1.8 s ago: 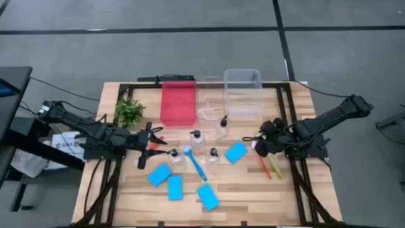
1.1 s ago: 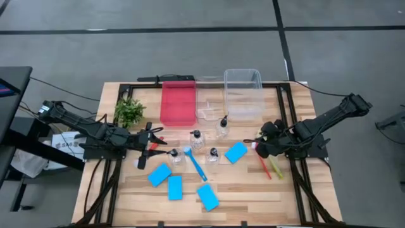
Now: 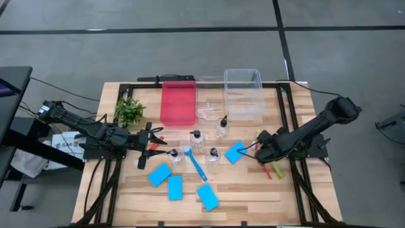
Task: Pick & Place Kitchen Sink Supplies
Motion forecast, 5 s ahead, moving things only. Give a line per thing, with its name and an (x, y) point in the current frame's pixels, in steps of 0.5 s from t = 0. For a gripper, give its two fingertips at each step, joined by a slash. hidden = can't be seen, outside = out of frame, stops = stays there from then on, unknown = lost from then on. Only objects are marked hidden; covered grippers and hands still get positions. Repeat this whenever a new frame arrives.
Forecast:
yellow dish brush: (270, 155) (272, 154) (273, 152) (273, 151) (273, 151) (270, 149) (267, 147) (263, 145) (263, 145) (260, 146) (258, 147)
right gripper: (270, 144)/(263, 149) (271, 146)/(264, 151) (273, 147)/(266, 151) (273, 146)/(267, 150) (272, 145)/(266, 150) (268, 143)/(263, 150) (265, 142)/(259, 149) (261, 140)/(255, 149) (259, 139)/(253, 147) (258, 141)/(253, 147) (258, 143)/(254, 147)

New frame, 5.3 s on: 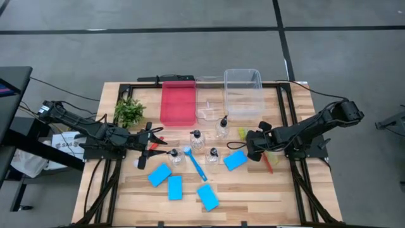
yellow dish brush: (257, 147) (259, 146) (265, 148) (263, 120) (256, 86) (243, 77) (241, 81) (237, 83) (233, 84) stops
right gripper: (257, 143)/(254, 146) (257, 142)/(254, 146) (264, 146)/(261, 149) (262, 115)/(258, 117) (255, 78)/(250, 80) (243, 72)/(239, 74) (241, 76)/(236, 79) (247, 75)/(240, 80) (252, 87)/(245, 94) (257, 110)/(250, 116) (262, 132)/(254, 139)

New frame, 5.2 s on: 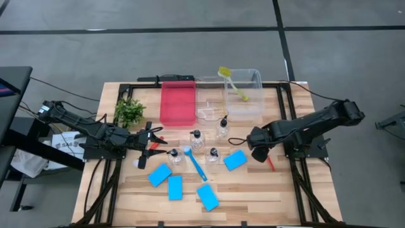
red dish brush: (265, 151) (265, 151) (266, 151) (269, 151) (272, 152) (264, 147) (256, 129) (259, 99) (254, 95) stops
right gripper: (264, 141)/(256, 148) (265, 143)/(258, 149) (265, 146)/(260, 150) (265, 147)/(262, 151) (265, 147)/(262, 150) (260, 141)/(258, 144) (254, 122)/(251, 125) (260, 94)/(256, 96) (256, 89)/(251, 91) (254, 88)/(250, 90) (253, 86)/(249, 88)

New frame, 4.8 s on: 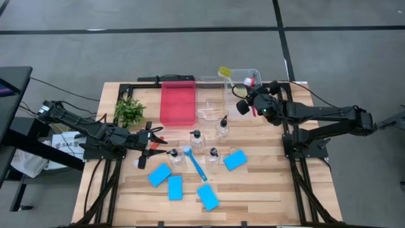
red dish brush: (252, 95) (251, 93) (247, 94) (246, 99) (247, 103) stops
blue sponge: (159, 175) (159, 175) (159, 175) (159, 175) (159, 175) (159, 175) (152, 173) stops
clear soap pump bottle: (177, 158) (177, 158) (177, 158) (177, 158) (177, 159) (178, 165) stops
left gripper: (168, 144)/(167, 152) (168, 144)/(167, 152) (168, 144)/(167, 152) (168, 144)/(168, 152) (169, 148)/(167, 156) (167, 171)/(162, 179) (168, 168)/(165, 176) (160, 160)/(160, 168) (150, 152)/(153, 160) (143, 149)/(149, 157) (143, 152)/(148, 159)
right gripper: (254, 87)/(249, 89) (253, 84)/(248, 86) (255, 78)/(247, 82) (254, 80)/(246, 85) (252, 91)/(245, 96) (244, 120)/(241, 126) (242, 127)/(240, 133) (243, 128)/(240, 134) (243, 130)/(240, 136) (241, 134)/(239, 140) (239, 136)/(237, 142)

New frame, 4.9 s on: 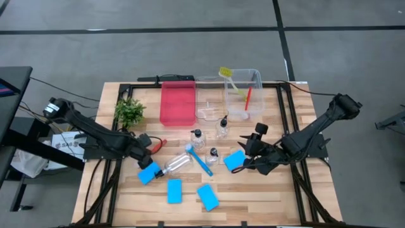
red dish brush: (151, 153) (151, 153) (151, 153) (151, 153) (151, 153) (155, 153) (158, 152) (165, 147) (173, 140) (182, 133) (188, 137)
left gripper: (143, 151)/(148, 158) (142, 153)/(146, 160) (145, 151)/(149, 158) (146, 153)/(149, 156) (146, 153)/(148, 156) (149, 153)/(150, 156) (151, 152)/(152, 156) (161, 145)/(162, 149) (173, 136)/(173, 140) (185, 128)/(185, 133) (189, 136)/(189, 140)
right gripper: (239, 136)/(237, 142) (239, 136)/(237, 141) (239, 136)/(237, 141) (239, 136)/(237, 141) (239, 136)/(237, 141) (239, 136)/(237, 141) (239, 136)/(237, 141) (235, 135)/(233, 141) (230, 135)/(228, 141) (224, 138)/(221, 145) (212, 151)/(210, 157)

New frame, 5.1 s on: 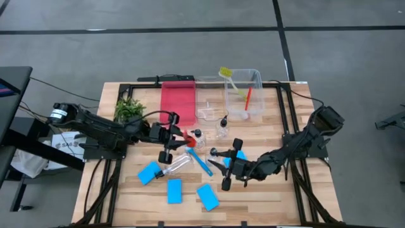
red dish brush: (189, 139) (206, 144) (204, 152) (204, 155) (203, 157) (205, 158) (206, 159) (208, 159) (210, 159) (213, 157) (219, 149)
left gripper: (189, 138)/(190, 142) (208, 141)/(208, 147) (208, 149)/(206, 154) (208, 153)/(207, 158) (209, 157)/(208, 161) (209, 157)/(208, 161) stops
right gripper: (210, 153)/(208, 160) (216, 148)/(212, 154) (219, 150)/(213, 163) (213, 147)/(208, 164) (204, 143)/(201, 161) (204, 149)/(202, 161) (204, 154)/(203, 161) (205, 157)/(204, 162) (207, 158)/(206, 162) (208, 157)/(207, 161) (209, 148)/(209, 153)

